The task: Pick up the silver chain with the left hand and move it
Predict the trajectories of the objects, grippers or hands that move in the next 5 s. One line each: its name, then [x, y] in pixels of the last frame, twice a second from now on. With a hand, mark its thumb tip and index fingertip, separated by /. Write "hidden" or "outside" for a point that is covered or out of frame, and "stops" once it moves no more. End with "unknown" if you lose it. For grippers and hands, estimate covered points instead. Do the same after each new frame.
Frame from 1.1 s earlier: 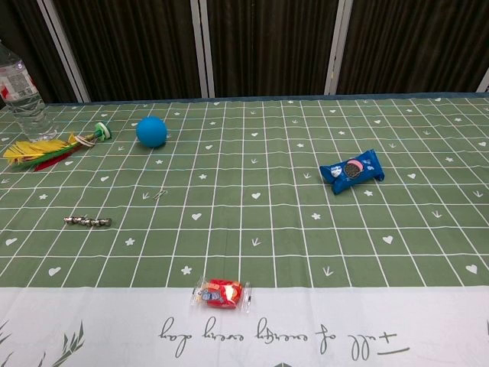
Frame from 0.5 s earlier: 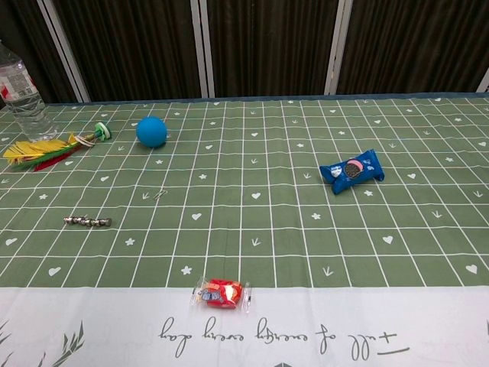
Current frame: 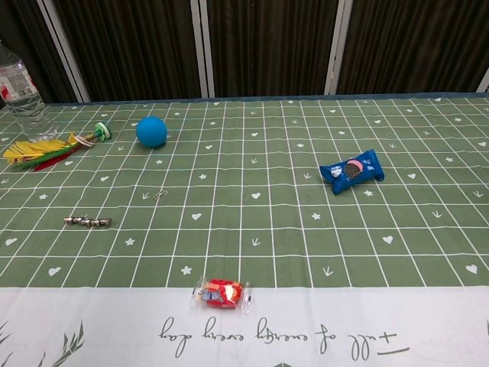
silver chain: [88, 222] [88, 222] [88, 222] [88, 222] [88, 222] [88, 220] [88, 216] [102, 177] [118, 157] [123, 158] [124, 163]
left robot hand: outside [15, 206]/[27, 186] [38, 209]/[44, 197] [54, 215]/[58, 206] [64, 222]/[67, 213] [67, 222]/[69, 214] [66, 216]/[66, 208] [79, 168]/[81, 162] [98, 145]/[101, 139] [104, 144]/[107, 138] [106, 151]/[110, 145]

